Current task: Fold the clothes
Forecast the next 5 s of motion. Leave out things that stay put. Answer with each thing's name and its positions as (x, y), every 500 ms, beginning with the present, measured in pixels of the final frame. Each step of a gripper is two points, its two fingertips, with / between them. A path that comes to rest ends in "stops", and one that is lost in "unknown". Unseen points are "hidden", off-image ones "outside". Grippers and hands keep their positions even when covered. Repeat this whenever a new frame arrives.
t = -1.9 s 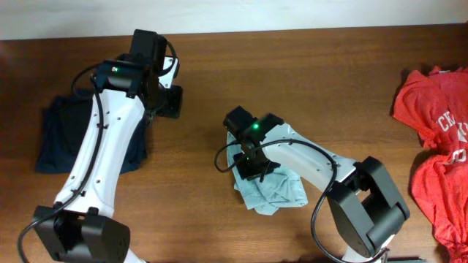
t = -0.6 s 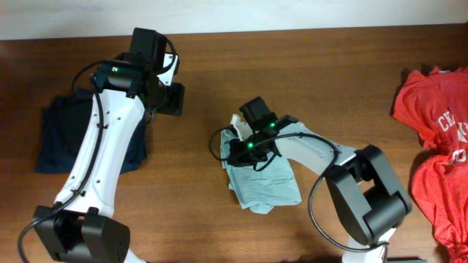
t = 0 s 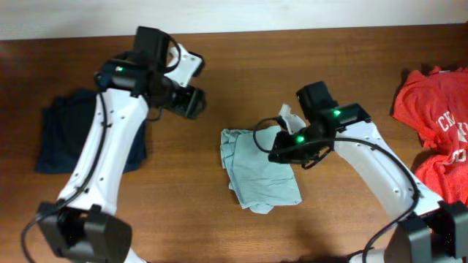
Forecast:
light blue folded garment: (260, 169) (260, 169) (260, 169) (260, 169) (260, 169) (262, 168) (262, 157) (260, 145) (260, 145) (264, 143) (273, 140)
robot's left gripper: (186, 97)/(207, 107) (228, 130)/(240, 141) (237, 126)/(248, 137) (234, 131)/(245, 140) (214, 93)/(227, 102) (215, 95)/(228, 104) (214, 95)/(227, 104) (208, 102)/(222, 110) (171, 87)/(190, 92) (139, 86)/(166, 92) (158, 103)/(183, 105)
robot's right gripper: (269, 159)/(277, 159) (282, 173)/(290, 173) (291, 187)/(298, 187) (289, 184)/(294, 184) (280, 188)/(305, 184) (290, 193)/(295, 192) (297, 139)/(304, 138) (294, 139)/(319, 136) (286, 156)/(291, 157) (297, 174)/(297, 174) (314, 154)/(314, 154)

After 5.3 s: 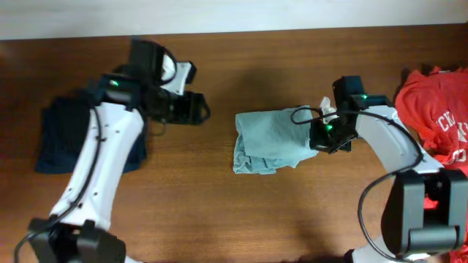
light blue folded garment: (273, 140) (270, 141) (267, 142) (266, 144) (267, 145) (271, 145) (233, 133) (184, 117) (145, 111) (120, 117) (96, 115)
robot's left gripper: (190, 113)/(211, 114) (208, 150)/(232, 140) (223, 158)/(245, 146) (228, 148)/(249, 137) (235, 147)/(255, 137) (250, 146)/(255, 145) (239, 147)/(240, 147) (198, 109)/(200, 109) (122, 107)/(124, 106) (113, 112)/(114, 111) (82, 116)/(83, 115)
robot's right gripper: (312, 147)/(312, 147) (302, 135)/(302, 135) (281, 143)/(281, 143) (277, 152)/(278, 152) (278, 152)/(278, 152) (279, 153)/(279, 153) (295, 154)/(295, 154) (308, 134)/(308, 134) stops

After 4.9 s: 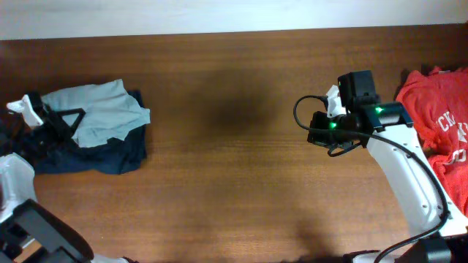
light blue folded garment: (96, 114) (96, 118) (96, 122) stops
robot's left gripper: (82, 113)/(83, 112) (73, 127)/(77, 124) (28, 122)/(38, 111) (73, 111)/(73, 111) (75, 126)/(75, 126) (64, 78)/(77, 73) (110, 101)/(120, 98) (99, 67)/(114, 62) (87, 56)/(121, 58) (89, 102)/(143, 111) (88, 102)/(143, 111)
robot's right gripper: (310, 136)/(310, 136) (310, 136)/(310, 136) (310, 138)/(310, 138) (310, 137)/(310, 137) (310, 139)/(311, 139) (310, 139)/(311, 139) (310, 139)/(311, 139) (310, 138)/(310, 138) (327, 116)/(335, 117) (342, 141)/(387, 133) (342, 143)/(386, 135)

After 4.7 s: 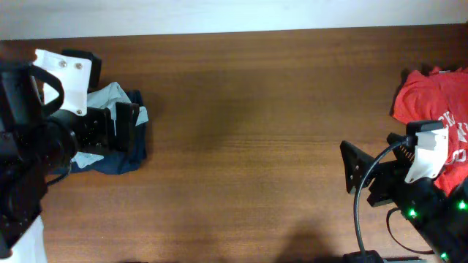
robot's left gripper: (88, 102)/(143, 111) (88, 103)/(143, 111) (88, 103)/(143, 111) (88, 103)/(143, 111) (88, 103)/(143, 111) (88, 103)/(143, 111) (84, 98)/(140, 107) (90, 108)/(144, 117) (118, 171)/(161, 177) (126, 174)/(166, 180) (128, 174)/(168, 179)
robot's right gripper: (342, 142)/(386, 135) (344, 143)/(389, 138) (339, 152)/(383, 147) (312, 178)/(347, 170) stops

